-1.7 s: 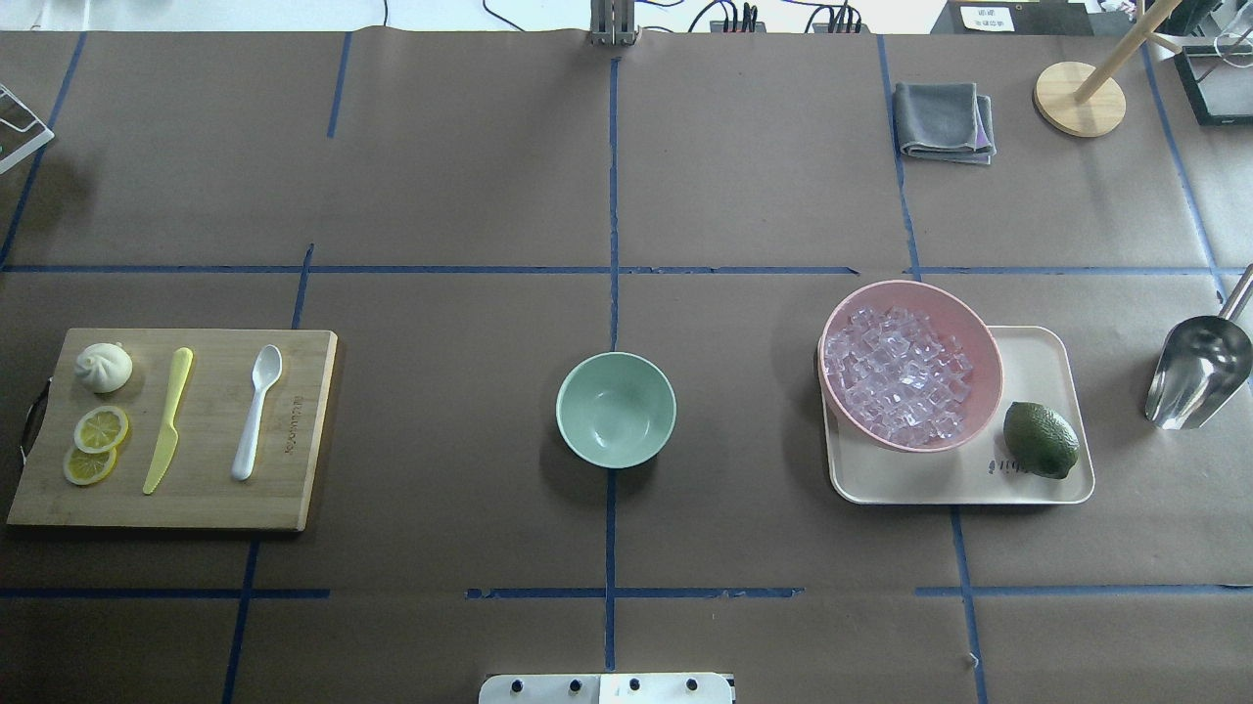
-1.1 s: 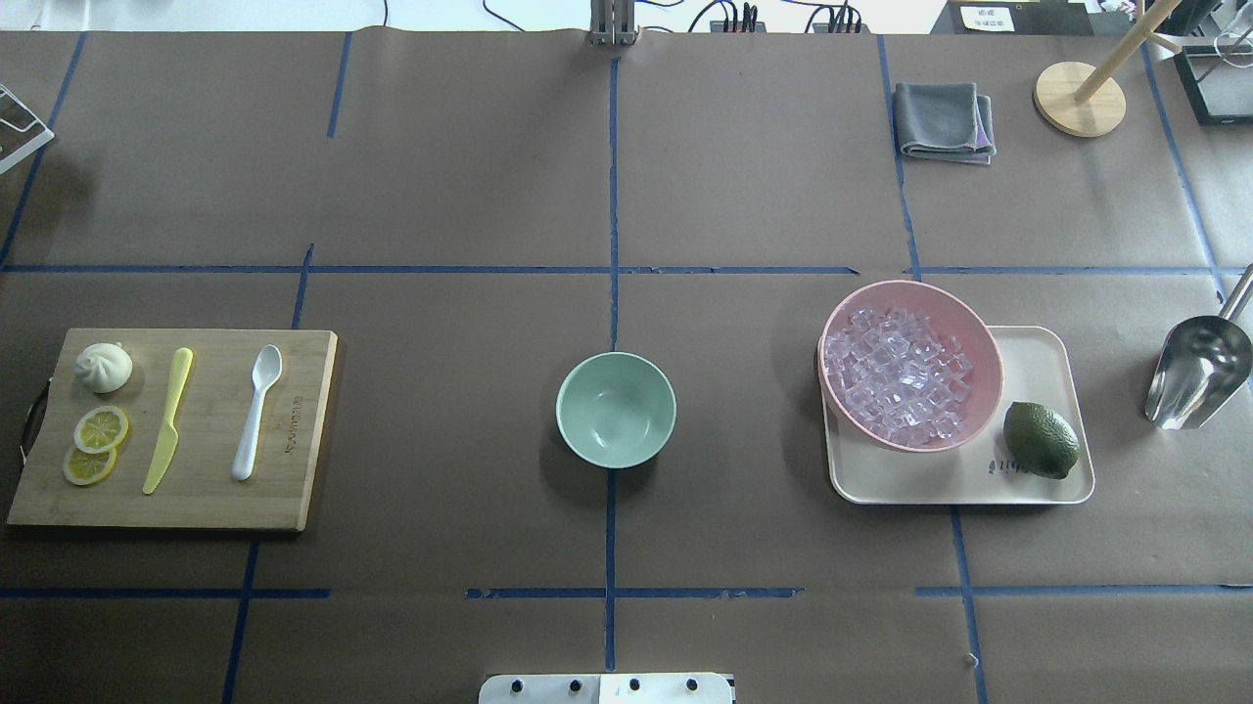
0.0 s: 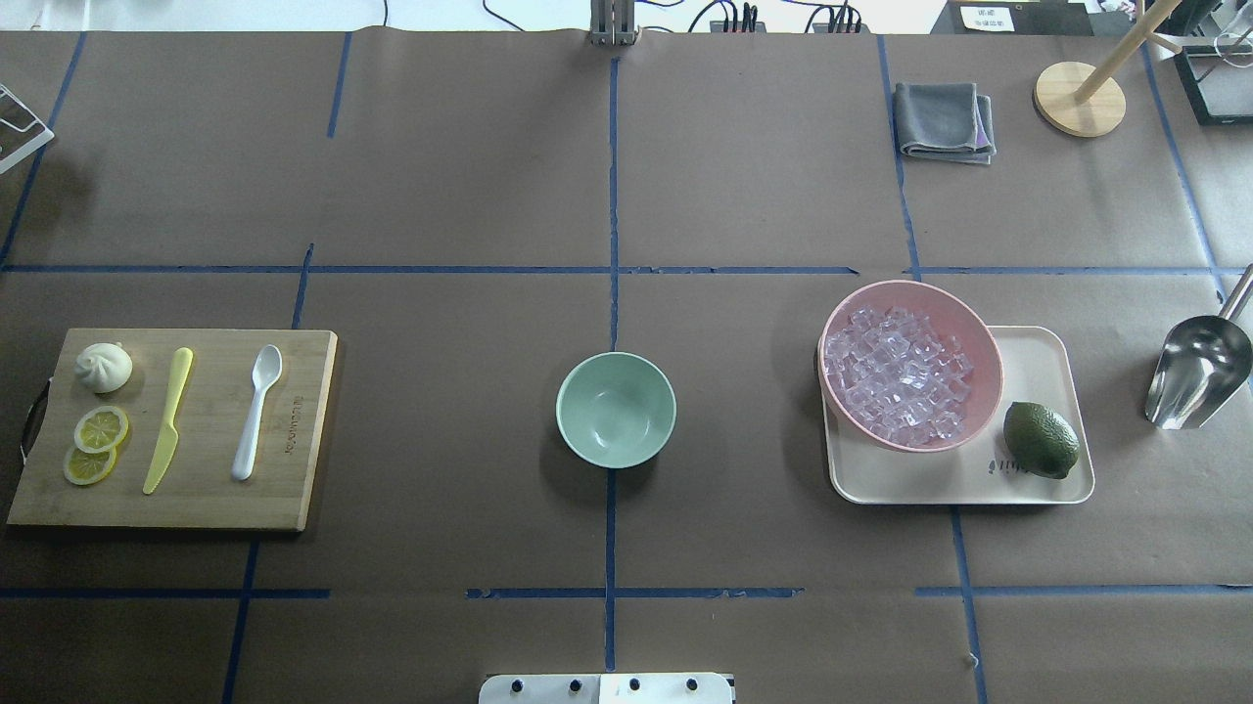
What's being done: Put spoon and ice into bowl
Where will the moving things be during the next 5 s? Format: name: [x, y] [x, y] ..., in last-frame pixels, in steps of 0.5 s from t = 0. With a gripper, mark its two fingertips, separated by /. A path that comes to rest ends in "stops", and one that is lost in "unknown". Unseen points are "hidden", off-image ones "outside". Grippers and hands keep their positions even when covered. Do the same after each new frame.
white plastic spoon: [256, 409] [256, 409] [256, 409] [256, 409] [256, 409] [256, 409] [256, 409] [257, 408] [277, 392] [367, 355] [504, 373]
robot's left gripper: outside outside [18, 297]/[96, 299] [148, 371]/[225, 373] [202, 397]/[276, 403] [227, 415]/[291, 421] [227, 418]/[288, 424] [250, 423]/[267, 424] [260, 408]/[274, 410] [371, 367]/[384, 370] [497, 384]/[511, 388]

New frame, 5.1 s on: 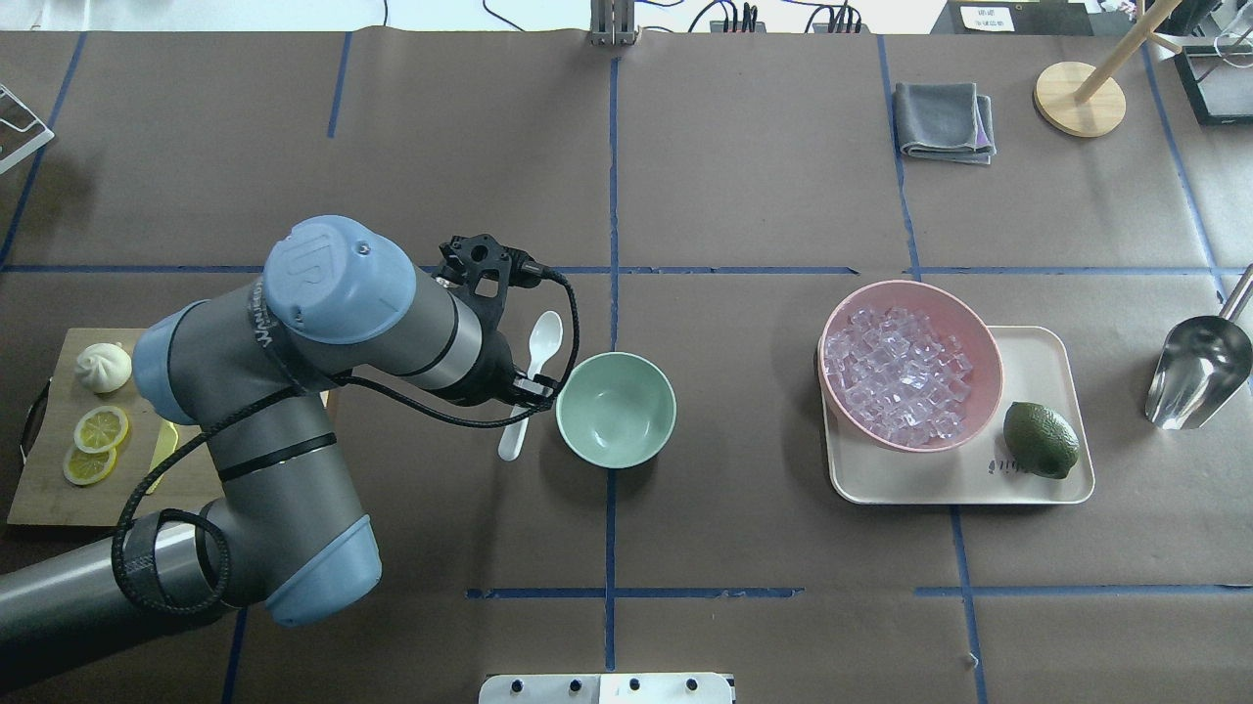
white plastic spoon: [531, 381] [583, 395] [605, 425] [603, 437] stops
robot's left gripper: [520, 395]/[534, 399] [578, 411]/[592, 415] [590, 420]/[617, 428] [555, 405]/[627, 425] [426, 337]/[498, 370] [167, 240]/[237, 273] outside outside outside outside outside
robot's right gripper: outside outside outside outside outside outside [1221, 259]/outside [1111, 242]/[1180, 234] [957, 261]/[1034, 258] [884, 315]/[963, 333] [884, 363]/[959, 381]

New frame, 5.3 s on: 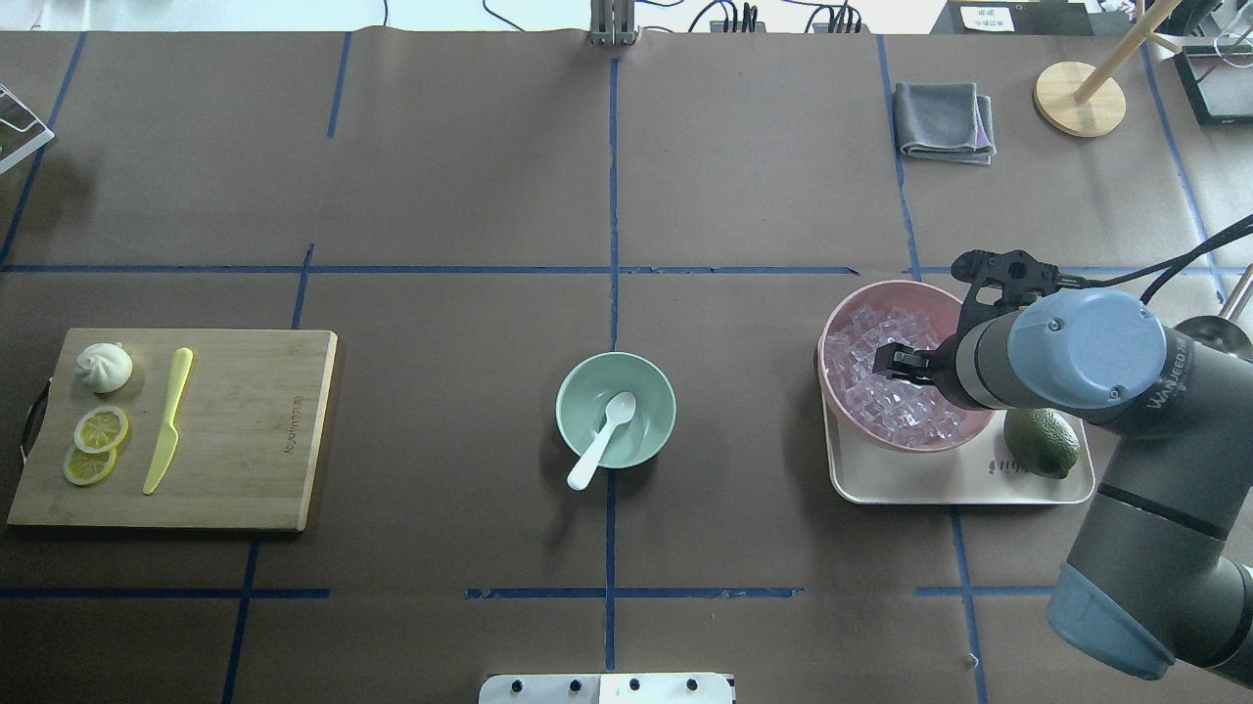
clear ice cube: [883, 364] [883, 364] [883, 364] [881, 362] [877, 358] [856, 353] [777, 336] [662, 342] hidden hidden hidden
robot's right gripper: [892, 371]/[964, 387] [888, 380]/[953, 392] [893, 371]/[952, 382] [890, 366]/[947, 377] [889, 366]/[940, 375] [901, 367]/[923, 371] [835, 345]/[859, 349] [698, 361]/[721, 367] [618, 377]/[639, 383] [619, 399]/[640, 405] [588, 388]/[652, 403]

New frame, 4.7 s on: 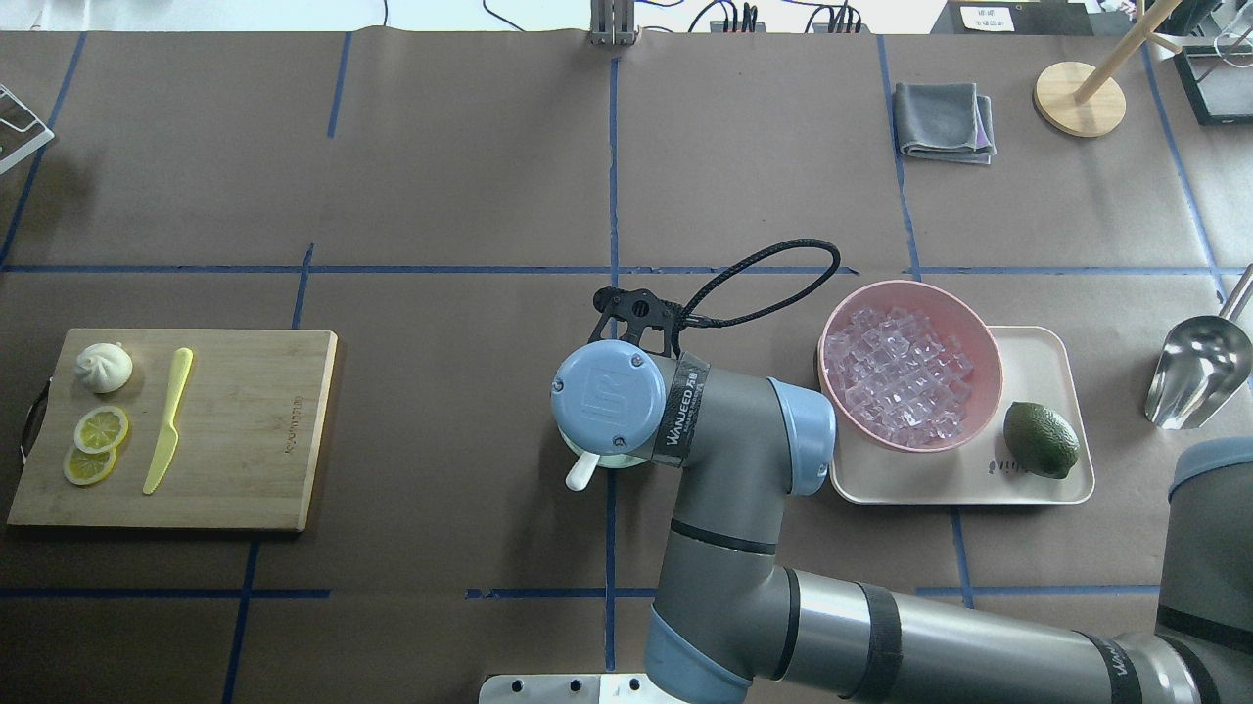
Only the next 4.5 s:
robot's right gripper: [608, 398]/[643, 407] [587, 359]/[662, 375] [670, 259]/[753, 267] [867, 178]/[951, 166] [1136, 194]/[1215, 170] outside outside stops

